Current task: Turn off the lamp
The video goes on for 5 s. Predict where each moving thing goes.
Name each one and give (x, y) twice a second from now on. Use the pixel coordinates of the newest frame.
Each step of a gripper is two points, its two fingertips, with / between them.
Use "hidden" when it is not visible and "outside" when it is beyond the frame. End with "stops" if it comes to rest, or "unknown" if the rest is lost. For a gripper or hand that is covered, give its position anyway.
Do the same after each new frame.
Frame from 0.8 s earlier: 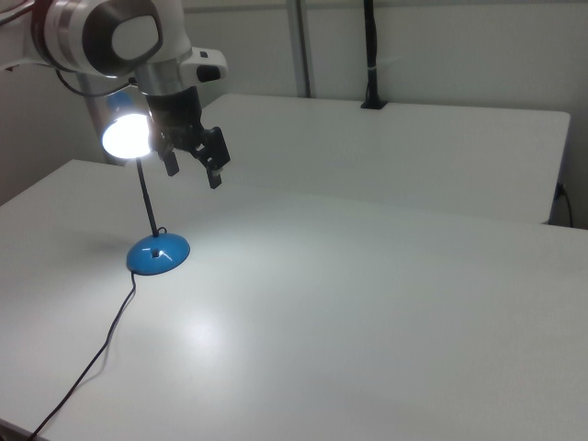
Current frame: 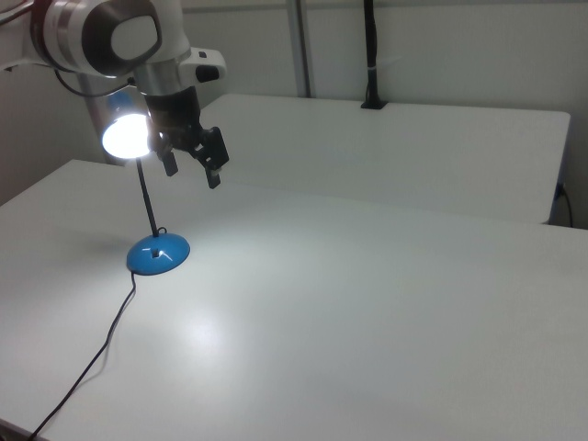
gripper: (214, 186)/(175, 175) (216, 189)/(171, 184) (207, 208)/(163, 207) (164, 236)/(156, 235) (153, 239)/(153, 239) (155, 248)/(155, 248) (157, 258)/(156, 257) (158, 257)/(158, 256) (156, 253)/(156, 253) stops

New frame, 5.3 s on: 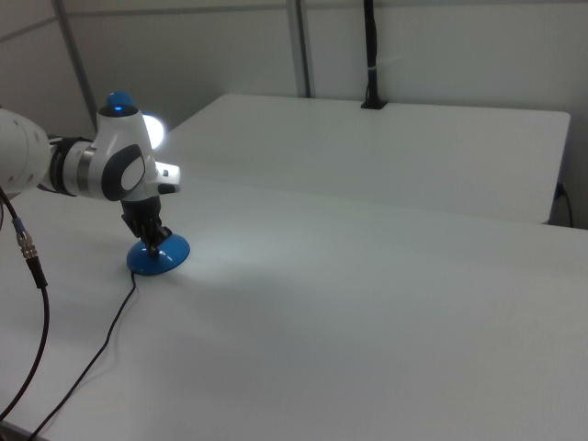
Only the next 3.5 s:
gripper: (154, 255)/(154, 255) (154, 255)/(154, 255) (154, 255)/(154, 255) (153, 259)/(153, 259) (148, 283)/(148, 283) (143, 273)/(143, 273) (167, 220)/(141, 211) (215, 176)/(176, 165)

